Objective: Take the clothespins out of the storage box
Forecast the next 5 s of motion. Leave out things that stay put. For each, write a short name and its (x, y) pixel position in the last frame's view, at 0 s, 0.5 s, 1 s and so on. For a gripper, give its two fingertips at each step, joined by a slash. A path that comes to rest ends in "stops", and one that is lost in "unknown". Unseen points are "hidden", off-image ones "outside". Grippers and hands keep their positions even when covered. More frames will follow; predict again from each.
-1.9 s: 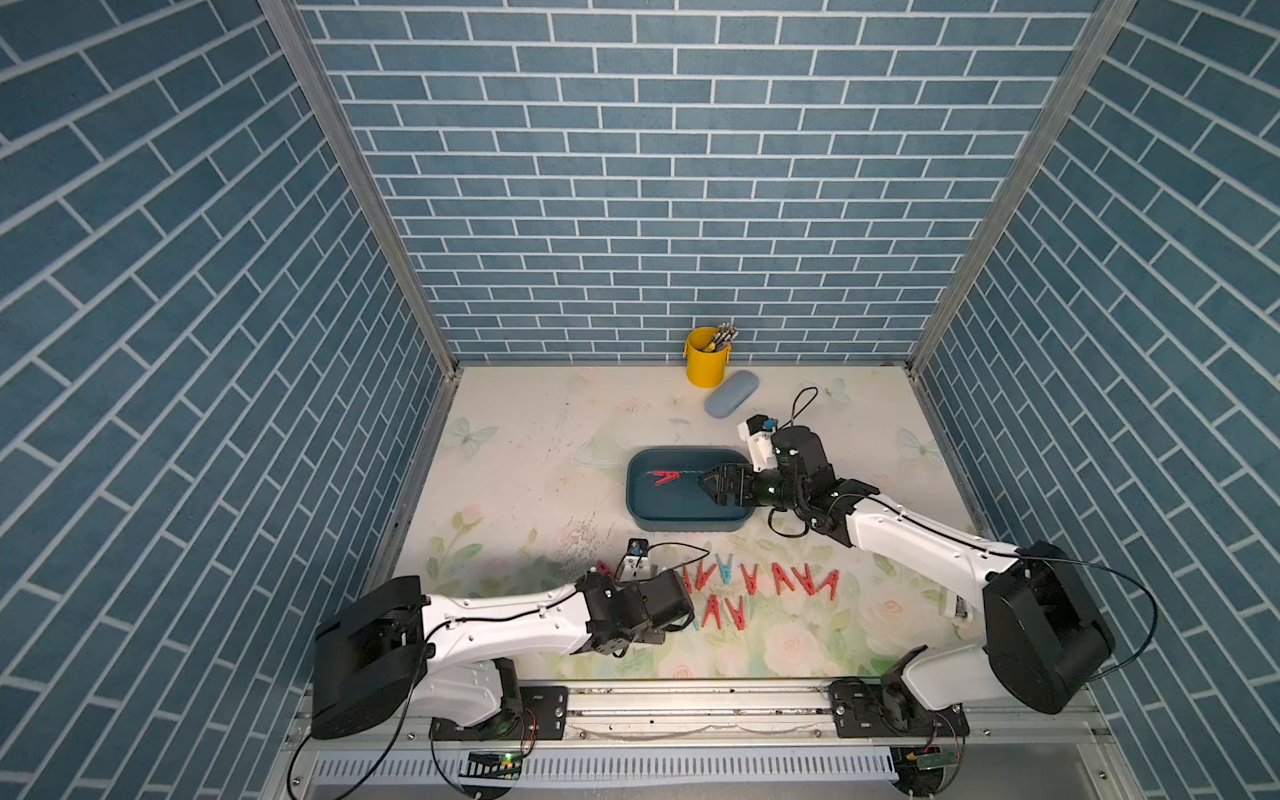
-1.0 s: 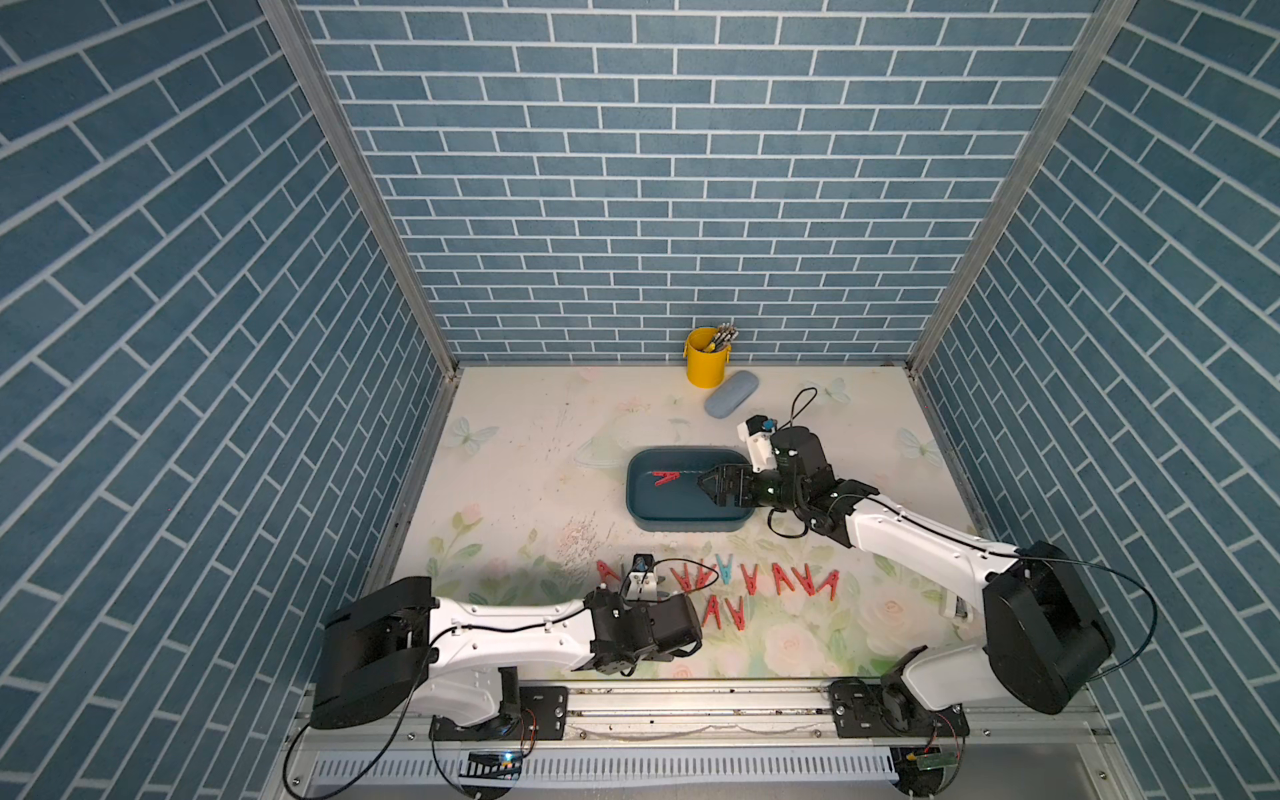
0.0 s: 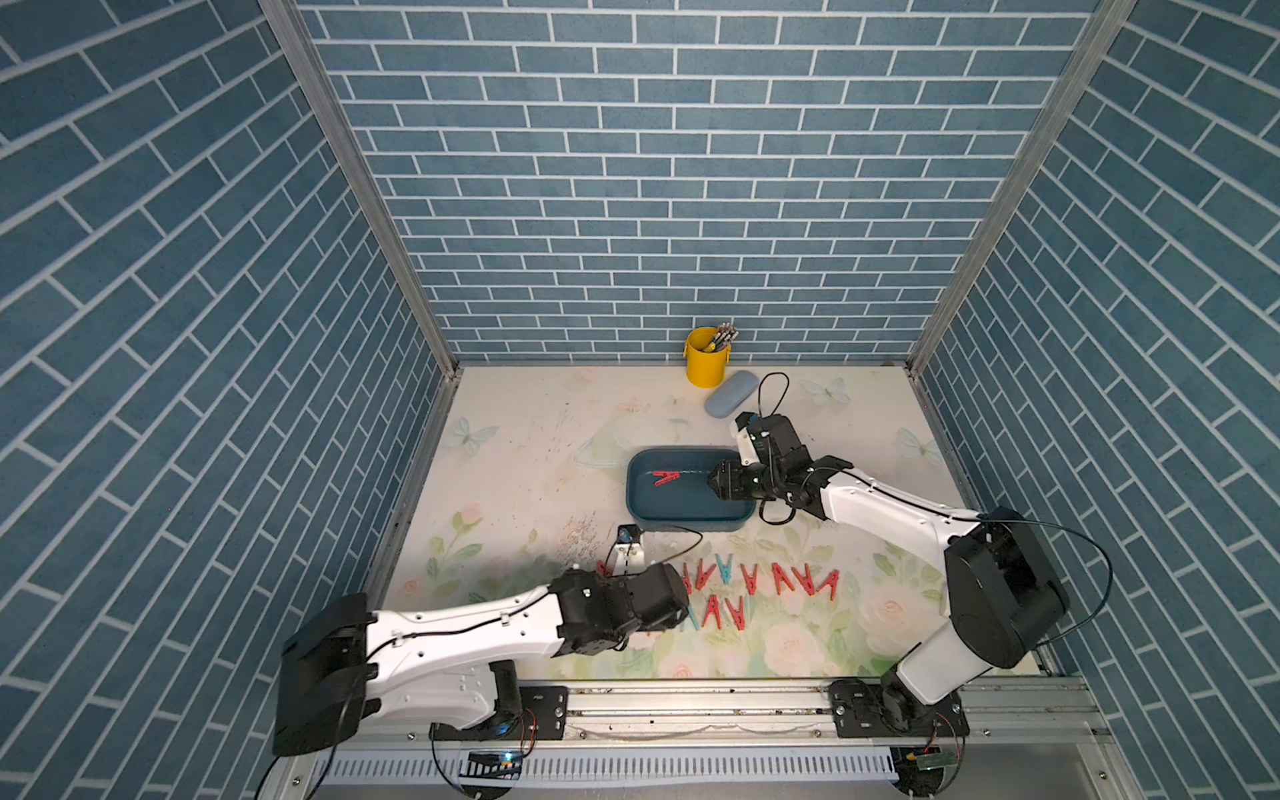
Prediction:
robot's left gripper: (628, 596)/(670, 595) (592, 533)/(644, 522) (589, 521)/(640, 513) (588, 519)/(639, 513) (588, 514)/(638, 508) (590, 513)/(640, 506) (596, 513)/(645, 507) (604, 512)/(652, 508) (604, 512)/(652, 508) (611, 508)/(658, 508) (619, 497)/(666, 499)
robot's right gripper: (707, 480)/(731, 480) (711, 488)/(726, 487) (710, 498)/(723, 497) (708, 491)/(718, 490) (708, 486)/(720, 485) (710, 479)/(724, 478) (713, 487)/(725, 486) (718, 494)/(726, 493) (719, 489)/(722, 489) (724, 511)/(727, 511) (747, 591)/(750, 591)

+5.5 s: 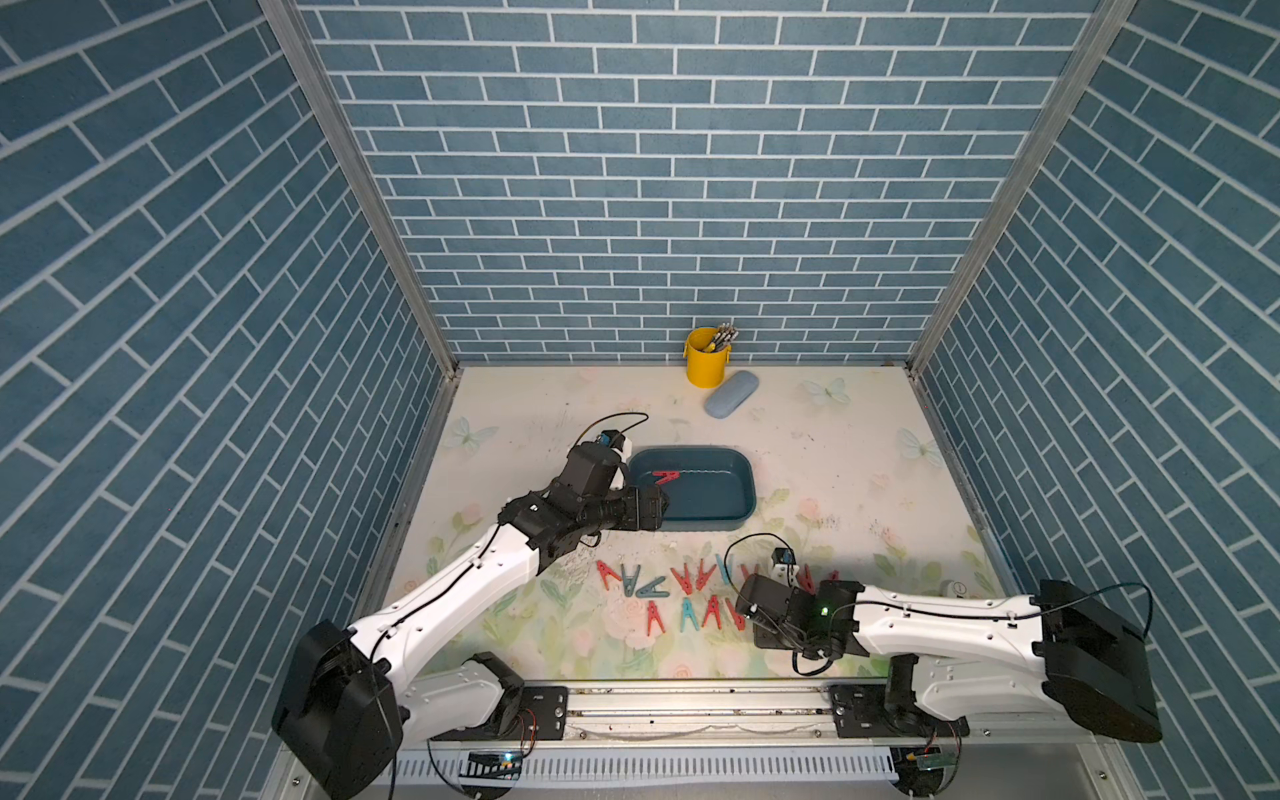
robot's left gripper: (621, 499)/(668, 501) (622, 499)/(668, 499) (628, 497)/(671, 497) (646, 480)/(667, 483) (651, 481)/(665, 485) (658, 481)/(667, 484) (662, 481)/(664, 482) (647, 497)/(649, 497) (631, 571)/(634, 571) (631, 624)/(634, 624) (619, 639)/(636, 638)
robot's right gripper: (767, 625)/(770, 625) (760, 622)/(775, 623) (744, 557)/(766, 560) (714, 491)/(755, 492) (715, 480)/(758, 483) (716, 479)/(760, 483) (713, 478)/(756, 483) (697, 477)/(737, 478) (689, 477)/(728, 478) stops

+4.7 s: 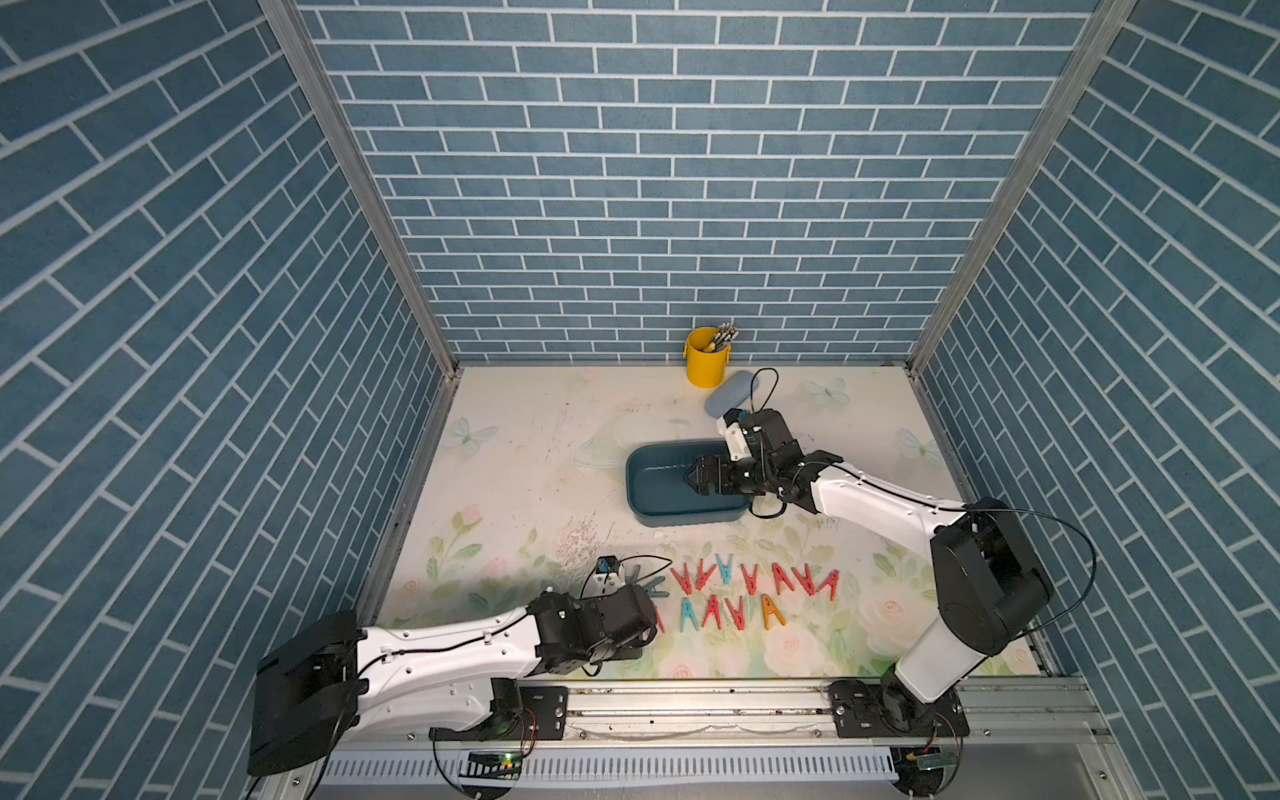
robot's left gripper: (628, 634)/(631, 634) (615, 637)/(637, 635) (611, 586)/(662, 579) (604, 525)/(656, 515) (606, 498)/(658, 492) (606, 474)/(655, 471) (603, 472)/(651, 470) (583, 466)/(634, 460) (532, 450)/(585, 435) (463, 488)/(510, 465) (466, 484)/(515, 466)
robot's right gripper: (685, 476)/(724, 477) (687, 473)/(727, 474) (714, 458)/(755, 460) (738, 467)/(754, 467) (739, 467)/(742, 467) (738, 482)/(740, 483) (750, 485)/(753, 486) (746, 494)/(757, 496) (752, 452)/(794, 458) (828, 458)/(881, 469) (858, 474)/(912, 484)

